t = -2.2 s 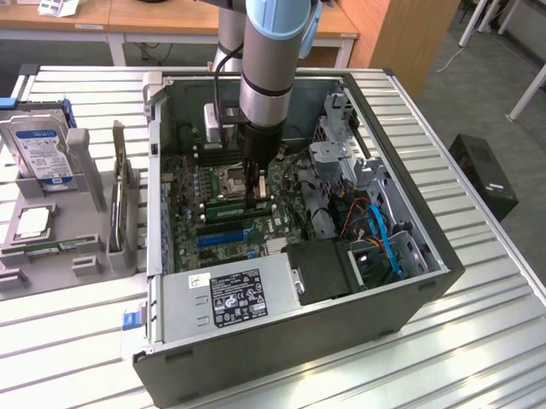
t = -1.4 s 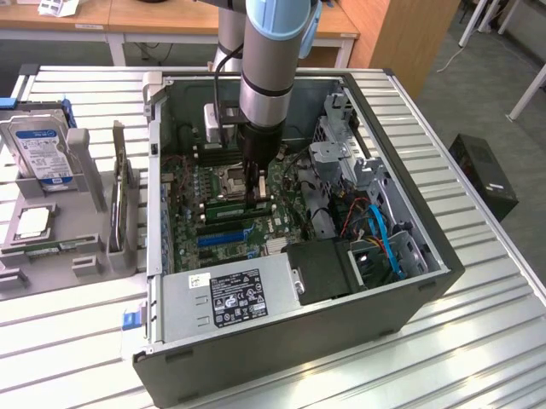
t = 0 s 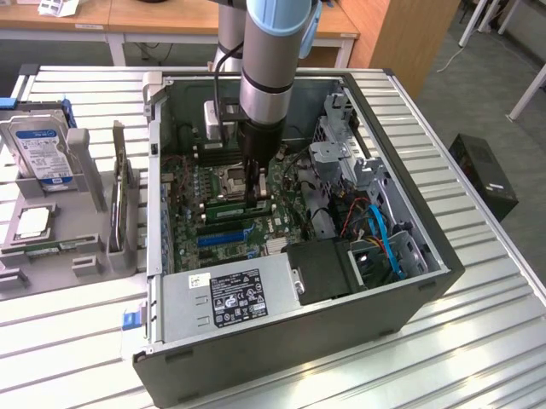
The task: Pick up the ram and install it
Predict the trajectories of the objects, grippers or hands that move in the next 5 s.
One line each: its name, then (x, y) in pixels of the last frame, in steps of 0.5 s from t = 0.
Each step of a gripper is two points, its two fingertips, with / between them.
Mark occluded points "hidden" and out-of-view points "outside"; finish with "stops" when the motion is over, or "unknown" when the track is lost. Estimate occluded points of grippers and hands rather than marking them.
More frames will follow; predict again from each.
black robot gripper: (251, 208)/(250, 199) (251, 205)/(250, 197) (252, 202)/(251, 194) (252, 199)/(251, 191) (252, 197)/(251, 188) (253, 194)/(252, 185) (253, 191)/(252, 183) (253, 188)/(253, 179) (253, 186)/(253, 178) (254, 185)/(253, 176) (254, 182)/(254, 173)

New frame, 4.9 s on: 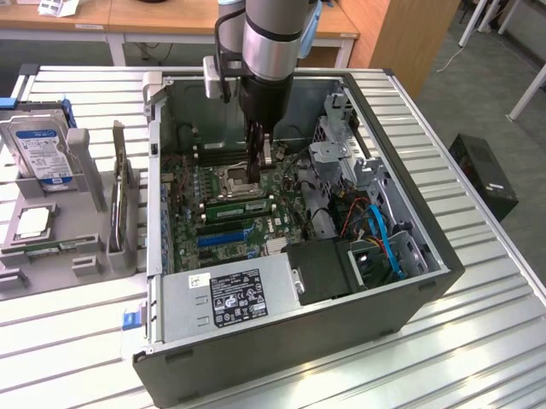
black robot gripper: (254, 183)/(253, 175) (255, 175)/(255, 167) (256, 169)/(255, 160) (257, 164)/(256, 155) stops

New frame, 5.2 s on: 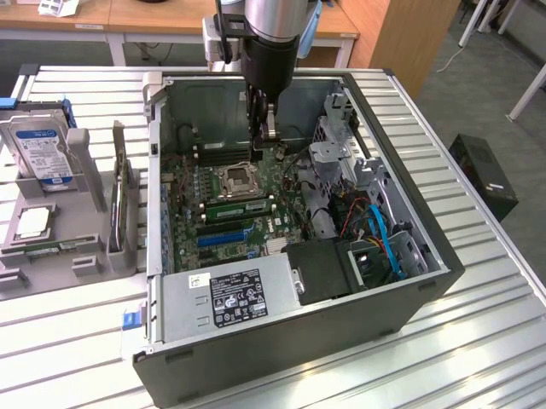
black robot gripper: (257, 161)/(256, 153) (259, 160)/(258, 153) (265, 160)/(264, 152) (270, 159)/(269, 152) (272, 159)/(272, 152) (273, 159)/(272, 152) (274, 159)/(273, 152) (276, 159)/(275, 151) stops

